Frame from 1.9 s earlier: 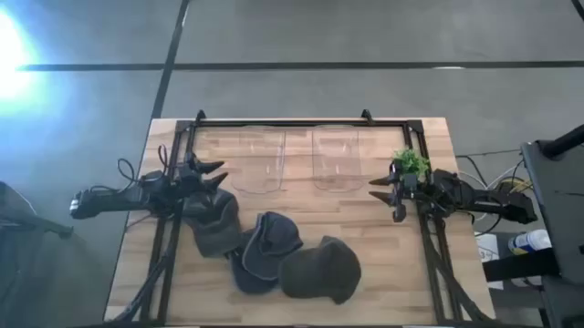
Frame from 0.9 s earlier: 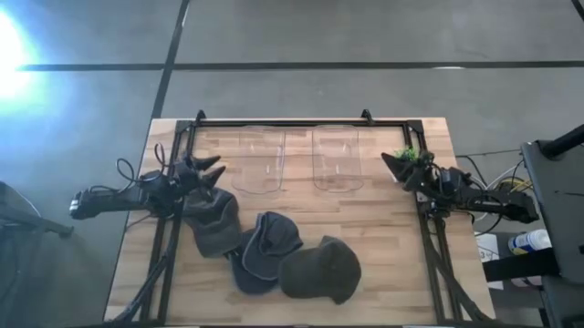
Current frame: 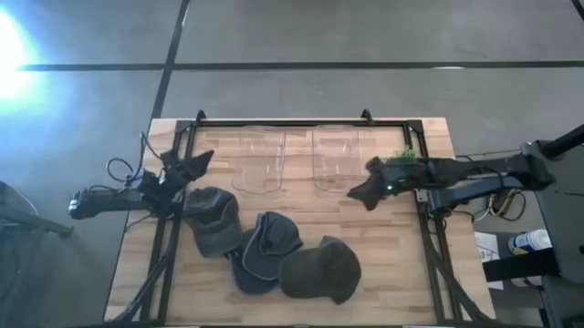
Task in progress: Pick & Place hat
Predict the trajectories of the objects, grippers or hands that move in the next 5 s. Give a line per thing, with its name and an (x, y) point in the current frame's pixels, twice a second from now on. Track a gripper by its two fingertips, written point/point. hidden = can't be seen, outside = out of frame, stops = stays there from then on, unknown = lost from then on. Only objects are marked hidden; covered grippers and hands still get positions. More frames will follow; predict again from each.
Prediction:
blue baseball cap: (272, 244) (272, 244) (272, 244) (272, 244) (272, 244) (284, 227) (290, 208) (278, 186) (254, 166) (230, 146) (244, 144)
black baseball cap: (322, 271) (322, 271) (322, 271) (322, 271) (321, 271) (318, 245) (316, 227) (314, 223) (313, 220) stops
robot's left gripper: (217, 155)/(214, 156) (224, 213)/(226, 217) (236, 238)/(241, 243) (244, 245)/(251, 250) (252, 246)/(252, 247) (241, 212)/(241, 212) (277, 224)/(277, 224) (254, 191)/(254, 191) (247, 158)/(246, 158) (252, 150)/(251, 151) (263, 152)/(262, 152)
robot's right gripper: (347, 198)/(350, 195) (346, 221)/(350, 214) (353, 230)/(358, 220) (357, 241)/(362, 227) (356, 239)/(361, 226) (350, 235)/(354, 222) (343, 227)/(346, 214) (337, 199)/(335, 185) (299, 184)/(310, 167) (286, 179)/(299, 161) (274, 183)/(286, 164)

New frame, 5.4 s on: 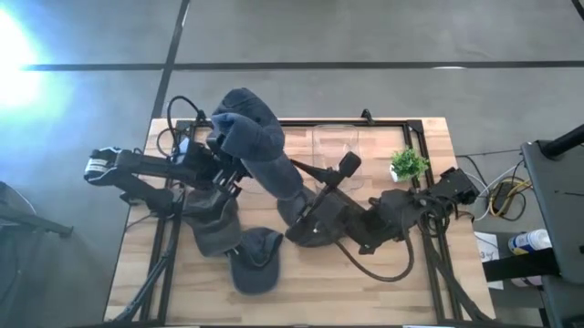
blue baseball cap: (255, 143) (279, 132) (309, 125) (331, 143) (341, 153) stops
robot's left gripper: (272, 151)/(271, 152) (301, 164)/(300, 170) (284, 196)/(285, 204) (264, 199)/(267, 205) (251, 188)/(255, 194) (251, 185)/(255, 191) (251, 186)/(256, 191) (254, 207)/(257, 213) (232, 264)/(230, 273) (239, 281)/(237, 289) (251, 284)/(249, 293)
robot's right gripper: (281, 174)/(289, 163) (305, 150)/(306, 149) (347, 122)/(347, 122) (352, 136)/(352, 136) (354, 152)/(354, 151) (339, 150)/(338, 149) (345, 181)/(342, 173) (350, 201)/(351, 192) (328, 252)/(330, 246) (307, 267)/(311, 264) (281, 265)/(287, 259)

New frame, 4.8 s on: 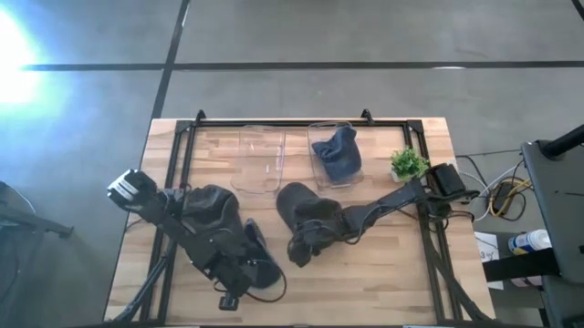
blue baseball cap: (253, 256) (260, 252) (270, 245) (274, 242) (276, 242) (278, 241) (293, 218) (323, 168) (336, 136) (339, 129) (343, 142)
robot's left gripper: (248, 284)/(246, 293) (259, 279)/(259, 287) (270, 279)/(270, 287) (273, 277)/(273, 286) (278, 278)/(279, 286) (287, 276)/(287, 284) (284, 258)/(285, 267) (270, 231)/(274, 239) (249, 209)/(255, 216) (246, 199)/(252, 205) (245, 197)/(251, 203)
robot's right gripper: (290, 261)/(296, 257) (296, 261)/(300, 251) (305, 262)/(310, 253) (302, 248)/(309, 241) (299, 249)/(304, 243) (299, 248)/(299, 247) (328, 220)/(328, 220) (356, 165)/(356, 165) (355, 135)/(355, 135) (353, 124)/(353, 123) (349, 150)/(348, 150)

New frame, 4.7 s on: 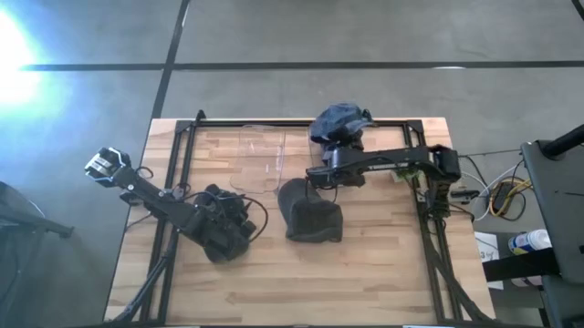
blue baseball cap: (339, 154) (341, 158) (341, 160) (341, 161) (341, 161) (341, 161) (341, 161) (342, 161) (343, 161) (343, 161) (340, 167)
blue baseball cap: (339, 131) (345, 149) (344, 151) (344, 152) (344, 152) (344, 152) (344, 152) (344, 149) (346, 139) (339, 143) (341, 166)
robot's left gripper: (245, 196)/(251, 202) (247, 201)/(252, 207) (254, 205)/(260, 212) (255, 209)/(260, 216) (256, 209)/(261, 216) (256, 211)/(261, 218) (256, 210)/(261, 217) (256, 209)/(261, 216) (256, 210)/(261, 216) (254, 209)/(259, 216) (253, 214)/(257, 221)
robot's right gripper: (351, 131)/(350, 131) (348, 162)/(347, 160) (348, 173)/(345, 166) (332, 191)/(334, 182) (357, 187)/(366, 187) (359, 175)/(364, 179) (360, 170)/(365, 174) (354, 166)/(359, 170) (351, 154)/(351, 154) (344, 162)/(344, 162) (339, 183)/(339, 183)

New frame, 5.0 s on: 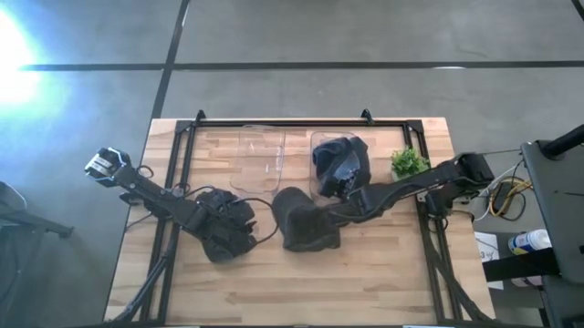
dark gray baseball cap: (221, 225) (221, 225) (222, 225) (226, 226) (236, 230) (246, 234) (252, 238) (251, 238) (253, 246) (255, 252) (255, 252)
robot's left gripper: (253, 214)/(257, 221) (256, 212)/(260, 219) (258, 224)/(262, 231) (233, 245)/(237, 252) (219, 232)/(224, 236) (234, 238)/(238, 242) (270, 245)/(273, 248) (247, 241)/(249, 247) (249, 260)/(251, 265) (256, 265)/(257, 270) (258, 267)/(260, 272)
robot's right gripper: (339, 183)/(339, 183) (337, 191)/(345, 192) (331, 214)/(339, 208) (340, 235)/(344, 227) (348, 255)/(352, 248) (334, 273)/(337, 267) (321, 289)/(325, 284) (297, 292)/(303, 289) (277, 276)/(284, 274) stops

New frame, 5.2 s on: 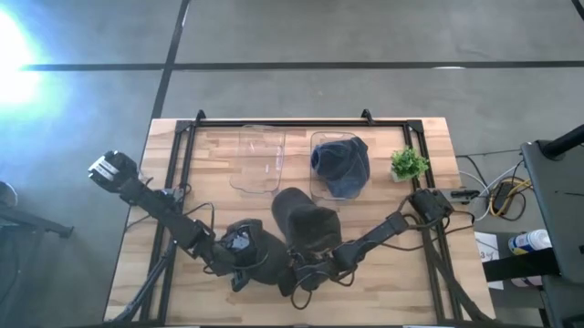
dark gray baseball cap: (255, 251) (256, 252) (258, 251) (259, 250) (259, 250) (260, 251) (273, 249) (286, 247) (285, 239) (283, 222) (285, 220)
robot's left gripper: (259, 267)/(260, 273) (259, 268)/(261, 273) (262, 270)/(263, 275) (251, 265)/(252, 272) (256, 269)/(257, 276) (254, 274)/(255, 281) (236, 242)/(238, 249) (250, 222)/(253, 230) (281, 241)/(283, 249) (254, 211)/(257, 218) (228, 200)/(232, 206)
robot's right gripper: (275, 275)/(279, 273) (276, 275)/(277, 273) (274, 275)/(274, 275) (275, 274)/(275, 274) (272, 273)/(273, 272) (276, 266)/(276, 266) (319, 227)/(319, 227) (317, 233)/(317, 233) (301, 242)/(301, 242) (309, 227)/(309, 227) (312, 223)/(312, 223)

